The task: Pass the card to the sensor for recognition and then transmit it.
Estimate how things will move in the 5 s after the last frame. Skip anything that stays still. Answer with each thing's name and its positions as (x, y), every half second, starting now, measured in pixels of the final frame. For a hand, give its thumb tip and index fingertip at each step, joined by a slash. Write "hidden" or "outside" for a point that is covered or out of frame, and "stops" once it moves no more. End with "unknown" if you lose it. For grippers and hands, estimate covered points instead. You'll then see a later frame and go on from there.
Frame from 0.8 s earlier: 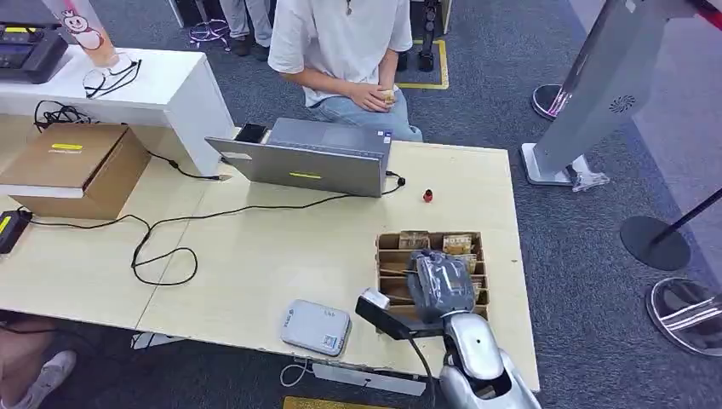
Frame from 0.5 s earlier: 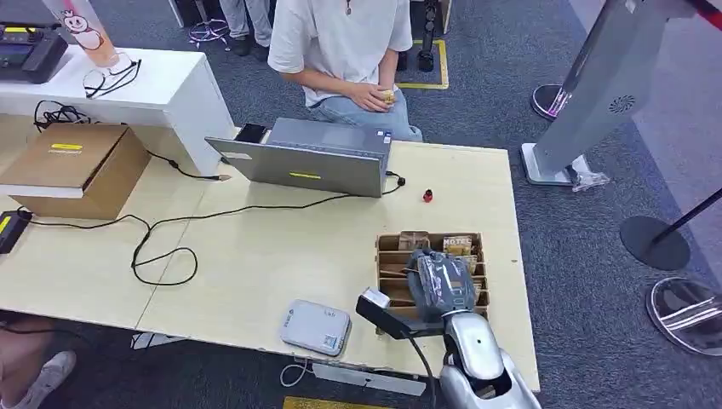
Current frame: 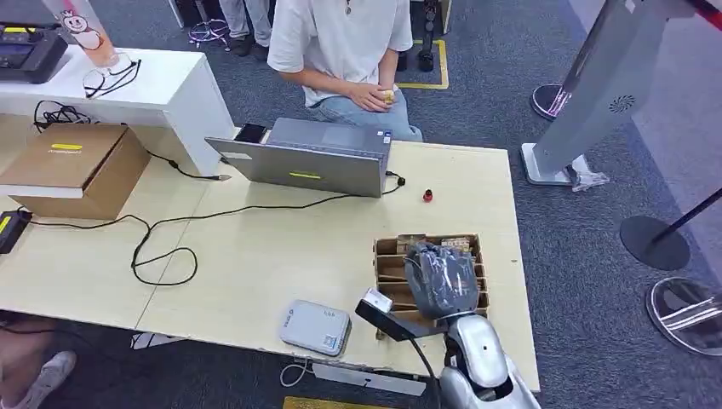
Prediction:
gold hotel key card: (412, 243) (412, 244) (412, 244) (414, 239) (417, 220) (410, 203) (396, 190) (372, 181) (347, 175) (335, 142) (329, 14)
small stack of gold cards: (387, 96) hidden hidden (374, 101) (373, 104) (370, 110) (366, 114) stops
robot hand: (410, 259)/(413, 246) (413, 251)/(415, 240) (419, 246)/(419, 238) (418, 241)/(417, 235) (412, 222)/(412, 216) (401, 205)/(401, 198) (387, 192)/(387, 185) (364, 184)/(363, 176) (341, 183)/(343, 166) (334, 196)/(343, 140) (333, 202)/(343, 131)
human hand on the left: (384, 89)/(390, 105) (382, 87)/(388, 103) (373, 78)/(382, 98) (353, 75)/(374, 104) (348, 88)/(374, 139) (348, 103)/(377, 158) (366, 134)/(378, 173) (359, 159)/(359, 179) (339, 166)/(336, 175) (331, 138)/(326, 142) (331, 28)/(342, 29)
human hand on the right: (390, 95)/(381, 106) (388, 96)/(378, 107) (382, 99)/(372, 111) (379, 100)/(370, 111) (380, 103)/(368, 113) (377, 109)/(364, 117) (373, 113)/(360, 120) stops

